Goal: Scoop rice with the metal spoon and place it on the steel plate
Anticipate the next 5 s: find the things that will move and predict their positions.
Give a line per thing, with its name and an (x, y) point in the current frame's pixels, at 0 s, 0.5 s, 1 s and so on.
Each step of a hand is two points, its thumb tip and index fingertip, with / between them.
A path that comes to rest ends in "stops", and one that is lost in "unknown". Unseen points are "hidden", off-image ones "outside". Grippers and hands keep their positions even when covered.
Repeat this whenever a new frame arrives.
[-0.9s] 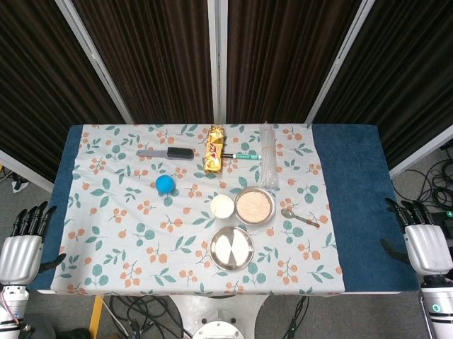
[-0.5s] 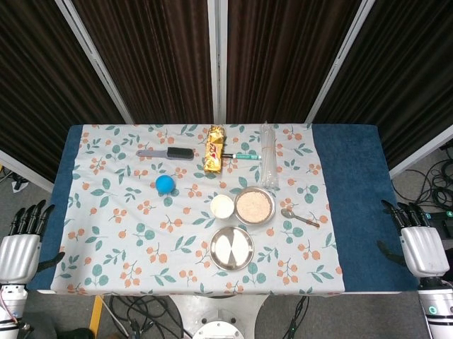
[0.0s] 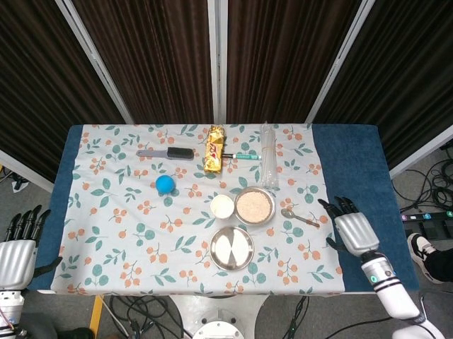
metal spoon: (298, 218) (298, 218) (298, 218) (298, 216) (298, 215) (298, 215) (298, 215) (299, 215) (298, 209) (278, 200) (263, 199)
right robot hand: (327, 238)/(318, 199) (309, 225)/(297, 191) (308, 224)/(297, 189) (308, 223)/(299, 195) (307, 222)/(301, 205) (305, 221)/(302, 211) (304, 219)/(302, 212) (304, 218)/(303, 213) (305, 213)/(303, 208) (287, 201)/(283, 198) (270, 199)/(265, 194)

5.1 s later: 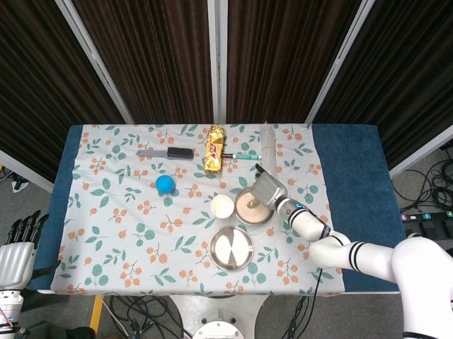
metal spoon: (260, 199) (256, 199) (266, 194) (248, 195) (232, 194) (230, 192) (229, 192) (231, 207) (231, 241) stops
right robot hand: (266, 198)/(261, 194) (260, 198)/(256, 194) (272, 194)/(268, 190) (256, 194)/(251, 191) (237, 192)/(233, 188) (233, 190)/(229, 186) (233, 190)/(229, 186) (235, 205)/(230, 202) (233, 242)/(226, 236) (235, 243)/(225, 232) (268, 222)/(253, 203)

